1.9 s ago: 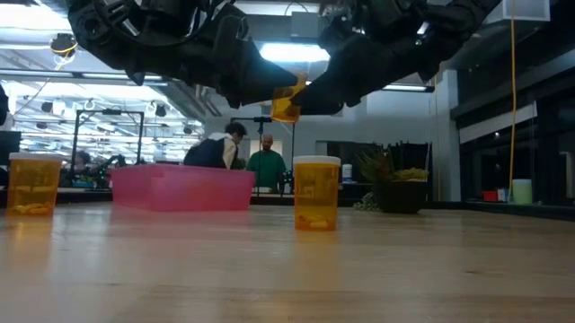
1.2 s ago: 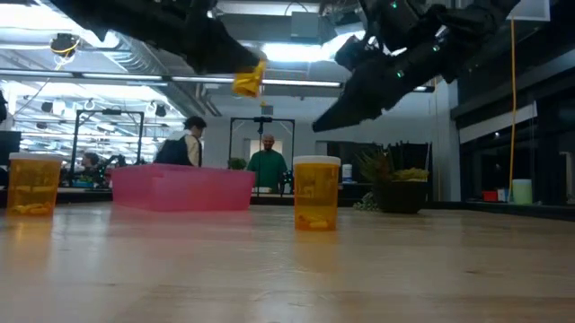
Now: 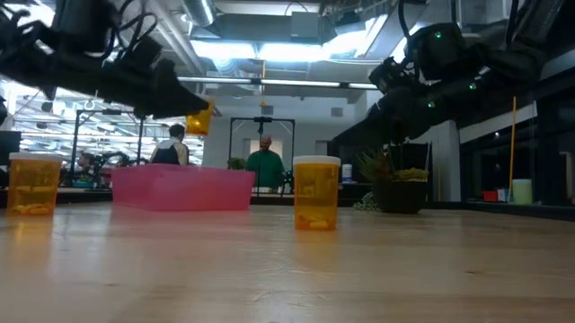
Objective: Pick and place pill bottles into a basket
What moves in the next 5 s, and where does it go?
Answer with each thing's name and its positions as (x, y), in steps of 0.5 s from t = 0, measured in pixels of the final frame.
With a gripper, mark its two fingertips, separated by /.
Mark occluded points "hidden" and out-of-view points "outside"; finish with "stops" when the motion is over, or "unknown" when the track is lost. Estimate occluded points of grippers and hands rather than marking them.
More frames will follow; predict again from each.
orange pill bottle with white cap: (200, 116) (204, 132) (209, 148) (215, 161) (223, 172) (224, 176) (224, 178) (224, 178) hidden hidden hidden
robot's left gripper: (201, 111)/(208, 107) (196, 123)/(203, 118) (212, 143)/(222, 140) (214, 154)/(224, 152) (225, 166)/(235, 164) (223, 173)/(233, 171) (223, 176)/(233, 175) (222, 177)/(233, 175) (221, 177)/(234, 175) (221, 176)/(234, 173) (225, 171)/(236, 167)
robot's right gripper: (336, 142)/(335, 143) (331, 128)/(331, 128) stops

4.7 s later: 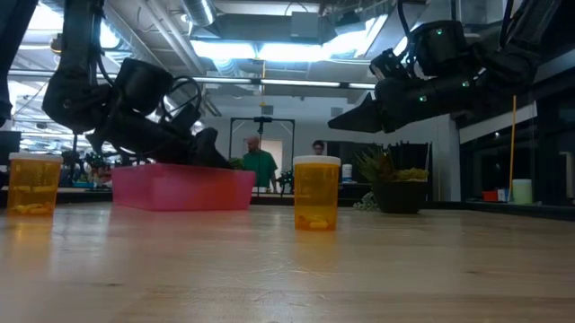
robot's left gripper: (222, 173)/(234, 170) (226, 170)/(237, 166) (226, 169)/(237, 167) (211, 147)/(221, 142) (210, 125)/(213, 117) (216, 133)/(216, 132) (208, 82)/(208, 82) (170, 40)/(170, 40) (49, 19)/(49, 18) outside outside
robot's right gripper: (330, 126)/(330, 126) (330, 125)/(330, 125) (330, 125)/(330, 125) (330, 127)/(330, 128) (330, 127)/(330, 127) (330, 127)/(330, 127) (330, 128)/(330, 128) (331, 130)/(331, 130) (330, 122)/(330, 122) (332, 111)/(331, 112) (332, 110)/(332, 111)

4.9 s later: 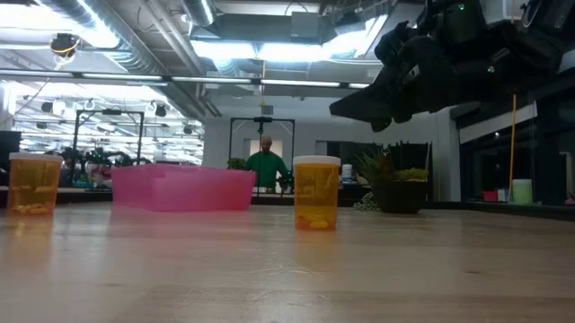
robot's left gripper: outside outside outside outside/(13, 166) outside/(16, 218) outside/(11, 218) outside/(18, 192) (3, 151)/(29, 151) (4, 151)/(29, 152) outside/(9, 162) (3, 159)/(41, 165)

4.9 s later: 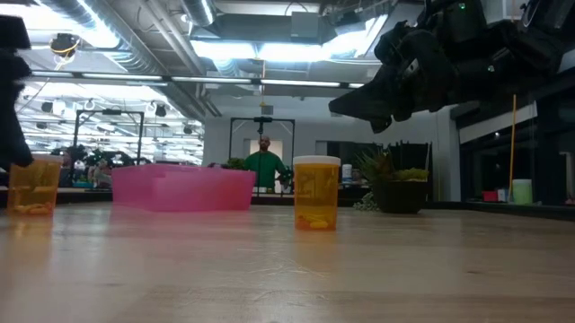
orange pill bottle with white cap: (34, 184) (34, 184) (34, 184) (35, 185) (36, 185) (38, 185) (41, 185) (63, 153) (103, 99) (141, 72) (155, 77)
robot's left gripper: outside/(30, 162) (11, 172)/(50, 179) (20, 170)/(58, 176) (17, 174)/(54, 180) (24, 174)/(55, 179) (27, 175)/(52, 179) (28, 175)/(51, 178) (32, 155)/(52, 160) (85, 100)/(98, 98) (134, 63)/(145, 60) (147, 72)/(157, 73)

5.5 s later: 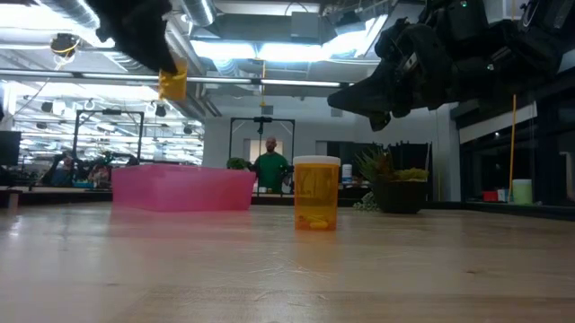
orange pill bottle with white cap: (173, 79) (172, 117) (172, 139) (170, 152) (167, 164) (164, 173) hidden hidden hidden hidden hidden
robot's left gripper: (165, 74)/(175, 74) (164, 114)/(173, 114) (165, 137)/(174, 138) (165, 142)/(173, 142) (158, 161)/(166, 162) (158, 171)/(166, 172) (156, 179)/(164, 182) (155, 181)/(164, 182) (150, 182)/(159, 184) (146, 184)/(156, 185) (145, 186)/(154, 187)
robot's right gripper: (330, 102)/(330, 103) (330, 102)/(330, 103) (330, 102)/(330, 103) (331, 106)/(331, 107) (332, 109)/(331, 110) (332, 109)/(331, 110) (334, 117)/(333, 117) stops

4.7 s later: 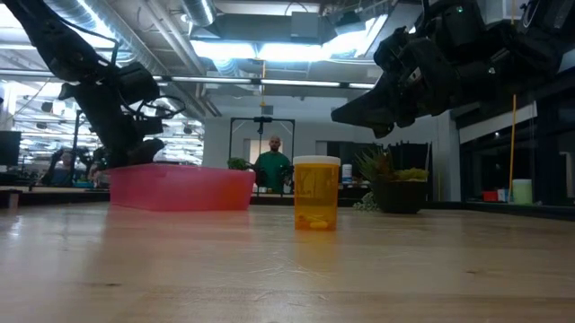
robot's left gripper: (144, 186)/(154, 187) (145, 185)/(154, 187) (145, 185)/(154, 187) (144, 185)/(156, 186) (143, 186)/(156, 187) (140, 172)/(153, 173) (147, 138)/(157, 136) (200, 85)/(201, 75) (224, 78)/(219, 65) (209, 90)/(197, 77) (225, 114)/(216, 103)
robot's right gripper: (334, 118)/(334, 118) (334, 118)/(334, 118) (334, 118)/(334, 118) (334, 118)/(334, 118) (334, 118)/(334, 118) (334, 118)/(334, 118) (334, 118)/(334, 118) (333, 116)/(333, 117) (346, 101)/(346, 102) (394, 98)/(394, 98) (406, 117)/(405, 117)

